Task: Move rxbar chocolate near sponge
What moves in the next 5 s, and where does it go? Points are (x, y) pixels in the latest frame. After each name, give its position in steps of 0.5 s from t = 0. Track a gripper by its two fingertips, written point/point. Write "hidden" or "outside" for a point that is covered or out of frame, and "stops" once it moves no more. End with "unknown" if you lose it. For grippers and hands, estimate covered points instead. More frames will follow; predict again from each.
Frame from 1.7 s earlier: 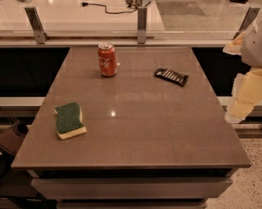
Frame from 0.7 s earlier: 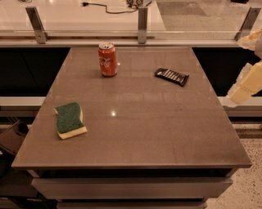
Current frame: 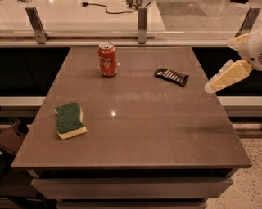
white gripper with yellow fingers: (208, 89)/(228, 42) (200, 89)/(221, 48) (193, 89)/(213, 54) (187, 87)/(206, 57) (182, 83)/(199, 54) (179, 83)/(195, 56) (176, 85)/(193, 59) (171, 87)/(190, 62) (167, 88)/(187, 63) (164, 88)/(184, 64) (164, 84)/(180, 65)

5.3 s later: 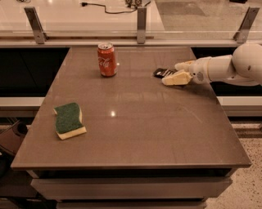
black rxbar chocolate bar: (171, 77) (172, 76) (173, 75) (170, 73) (165, 73) (155, 80) (145, 88) (134, 96) (126, 102) (123, 107) (122, 107)
white gripper with yellow fingers: (164, 81)/(176, 67) (166, 76)/(172, 68) (167, 76)/(172, 67) (165, 74)/(170, 65) (160, 74)/(165, 64) (150, 82)/(155, 70) (139, 91)/(145, 78) (128, 98)/(134, 84) (120, 106)/(125, 91) (115, 111)/(120, 96) (114, 111)/(119, 96)

